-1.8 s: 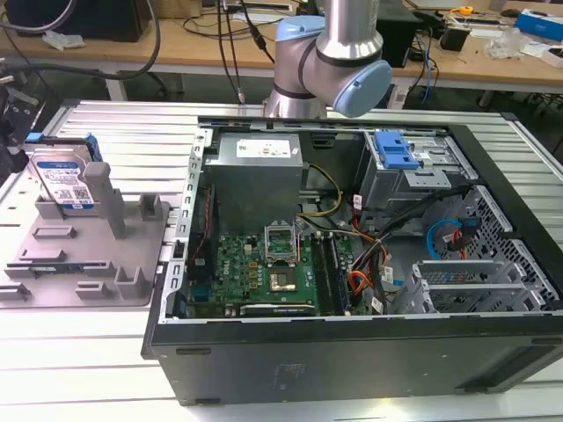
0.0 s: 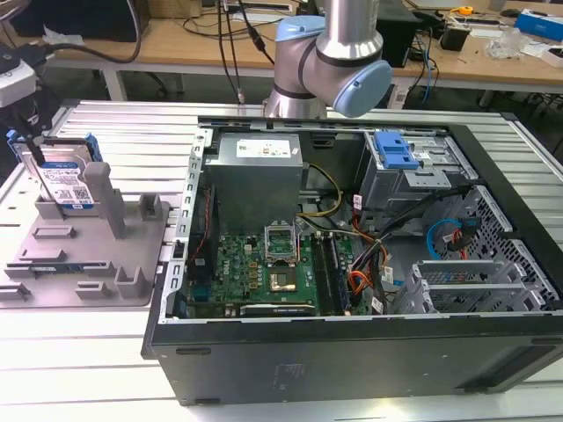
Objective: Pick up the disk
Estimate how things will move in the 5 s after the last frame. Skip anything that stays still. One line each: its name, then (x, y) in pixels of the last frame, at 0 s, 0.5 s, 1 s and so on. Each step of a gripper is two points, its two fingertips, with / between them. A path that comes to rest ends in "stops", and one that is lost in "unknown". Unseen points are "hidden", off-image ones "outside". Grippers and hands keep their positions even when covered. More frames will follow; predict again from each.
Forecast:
robot gripper: (44, 163)/(40, 165) (43, 162)/(32, 171) (42, 162)/(23, 176) (41, 162)/(15, 182) (40, 162)/(6, 188) (38, 162)/(4, 191) (36, 163)/(8, 192) (37, 162)/(11, 192) (38, 159)/(15, 187) (46, 145)/(24, 171) (54, 131)/(33, 154)

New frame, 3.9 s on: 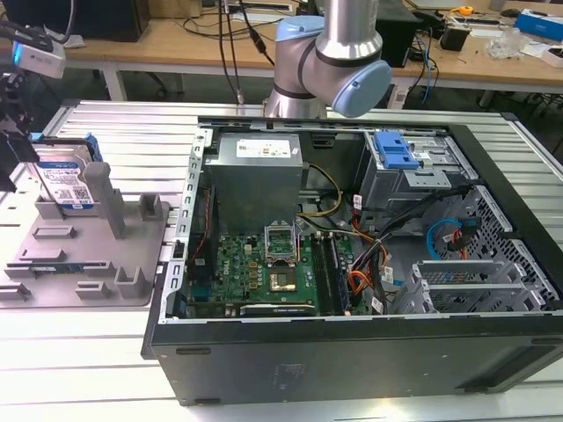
robot gripper: (37, 162)/(13, 191) (45, 148)/(22, 174) (53, 134)/(31, 158) (55, 127)/(35, 148) (49, 129)/(30, 149) (44, 131)/(26, 150) (45, 135)/(28, 155) (46, 139)/(30, 159) (47, 142)/(31, 162) stops

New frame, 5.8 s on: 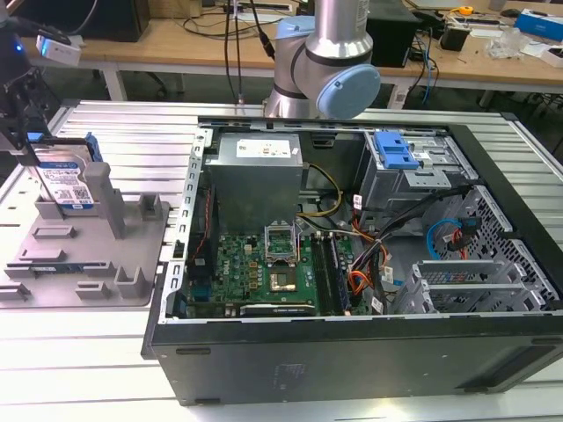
robot gripper: (49, 145)/(33, 165) (50, 146)/(35, 167) (50, 148)/(35, 168) (51, 148)/(36, 168) (51, 149)/(37, 169) (51, 149)/(37, 169) (49, 153)/(38, 168) (47, 158)/(40, 167) stops

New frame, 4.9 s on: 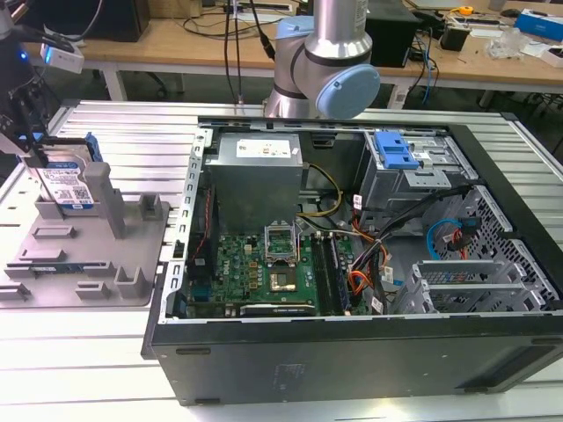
hard disk in blue caddy: (63, 177) (64, 176) (64, 176) (64, 176) (64, 175) (61, 171) (54, 154) (45, 135) (38, 118) (29, 98) (19, 76)
robot gripper: (47, 158)/(40, 167) (47, 158)/(40, 167) (47, 158)/(40, 167) (47, 158)/(40, 167) (46, 157)/(40, 166) (44, 153)/(37, 162) (34, 134)/(28, 142) (23, 112)/(16, 120) (13, 93)/(6, 102) outside outside

